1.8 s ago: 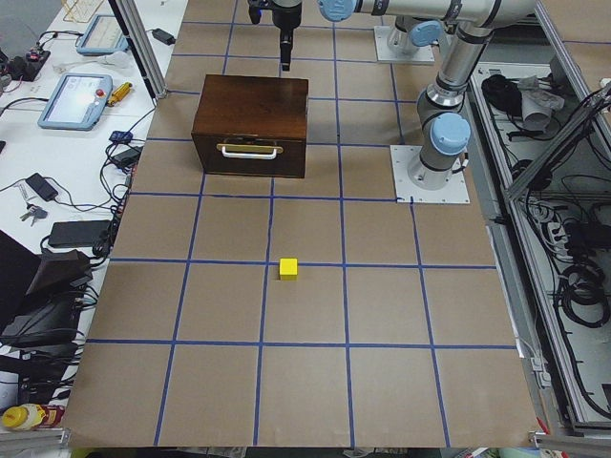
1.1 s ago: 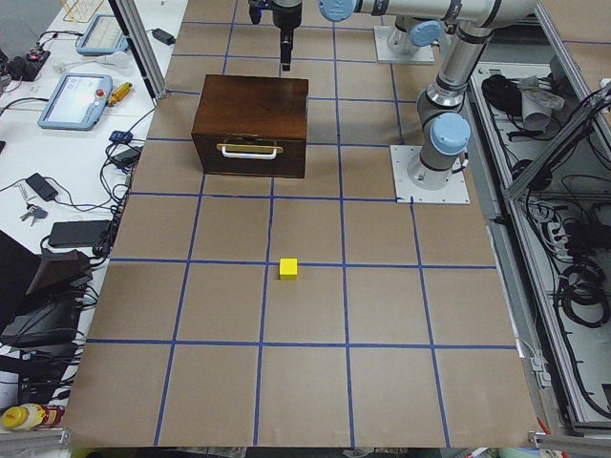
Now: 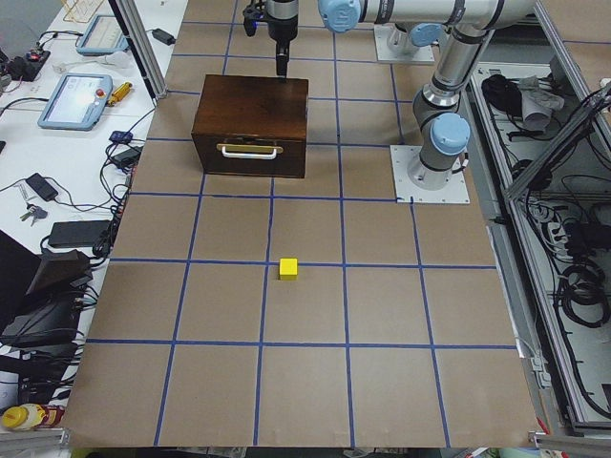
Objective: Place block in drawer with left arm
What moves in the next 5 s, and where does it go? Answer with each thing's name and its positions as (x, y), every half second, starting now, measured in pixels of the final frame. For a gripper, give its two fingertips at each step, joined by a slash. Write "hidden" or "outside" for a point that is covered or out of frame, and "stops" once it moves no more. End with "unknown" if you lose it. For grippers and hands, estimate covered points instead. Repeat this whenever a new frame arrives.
robot's left gripper: (283, 82)/(285, 61) (281, 112)/(285, 89) (285, 151)/(290, 125) (281, 176)/(285, 147) (266, 192)/(268, 162) (260, 194)/(260, 165) (247, 183)/(249, 155) (244, 180)/(246, 153) (245, 182)/(247, 155) (244, 188)/(247, 161) (248, 201)/(251, 174)

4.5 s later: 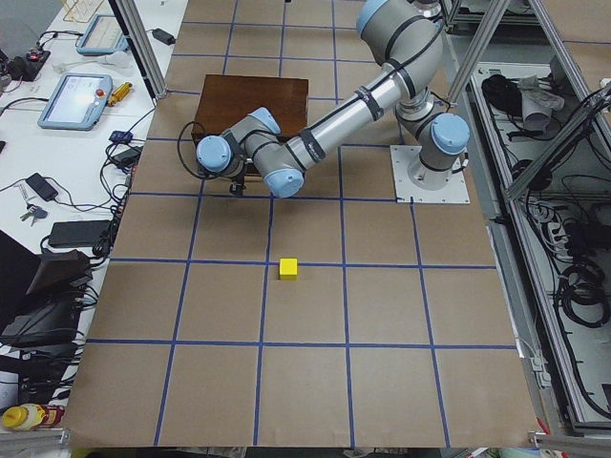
wooden drawer with white handle: (250, 145) (249, 154) (249, 162) (248, 167) stops
robot's left gripper: (244, 188)/(247, 162) (249, 201)/(251, 174) (254, 214)/(257, 186) (258, 222)/(260, 194) (259, 226)/(262, 198) (254, 222)/(257, 193) (265, 230)/(271, 200) (274, 236)/(293, 211) (269, 203)/(287, 179) (264, 130)/(278, 109) (269, 88)/(273, 68)

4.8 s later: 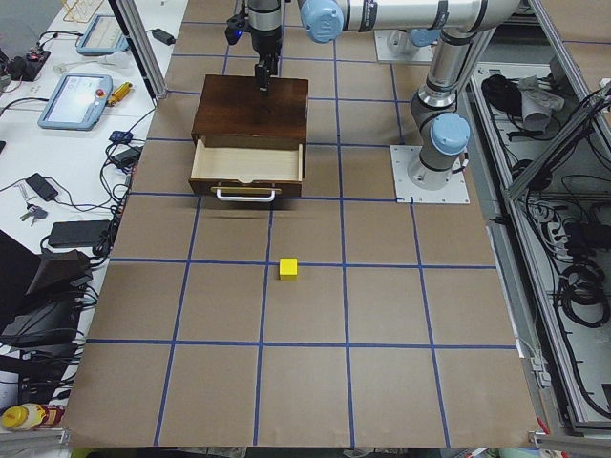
robot's left gripper: (266, 97)/(274, 78) (271, 83)/(272, 64) (272, 83)/(272, 63) (272, 82)/(273, 63) (269, 86)/(274, 67) (265, 111)/(274, 91) (270, 160)/(287, 137) (282, 210)/(307, 191) (286, 240)/(315, 231) (279, 257)/(309, 253) (275, 266)/(304, 263)

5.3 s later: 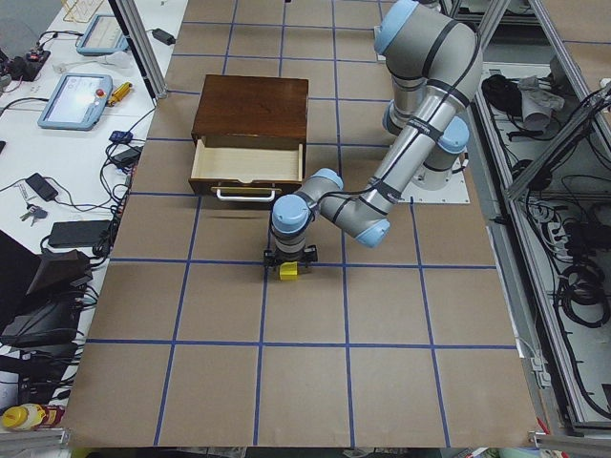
yellow block: (288, 269) (288, 269) (288, 269) (288, 270) (288, 271) (286, 270) (285, 269) (275, 248) (263, 217) (252, 183) (246, 163)
robot's left gripper: (276, 268)/(305, 265) (276, 270)/(304, 267) (275, 271)/(303, 268) (280, 272)/(297, 271) (279, 273)/(296, 272) (279, 273)/(295, 272) (279, 273)/(295, 272) (270, 260)/(287, 260) (255, 224)/(273, 223) (240, 181)/(259, 181) (237, 158)/(254, 158)

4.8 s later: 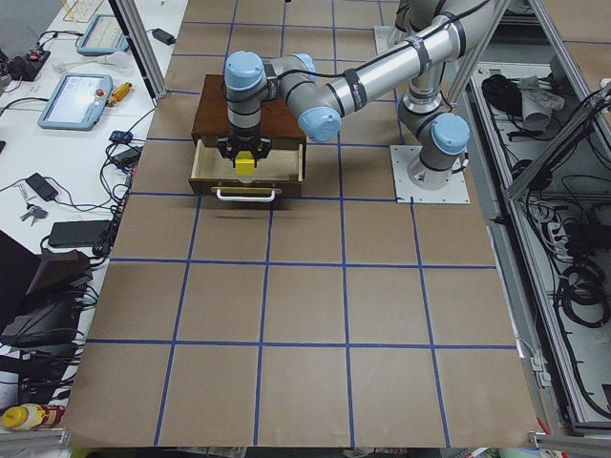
robot's left gripper: (236, 163)/(254, 163) (240, 161)/(257, 160) (243, 165)/(259, 165) (235, 159)/(261, 159) (240, 133)/(268, 131) (260, 105)/(288, 100) (270, 91)/(292, 79) (279, 73)/(288, 56) (287, 70)/(288, 53) (289, 67)/(290, 50) (288, 66)/(291, 48)

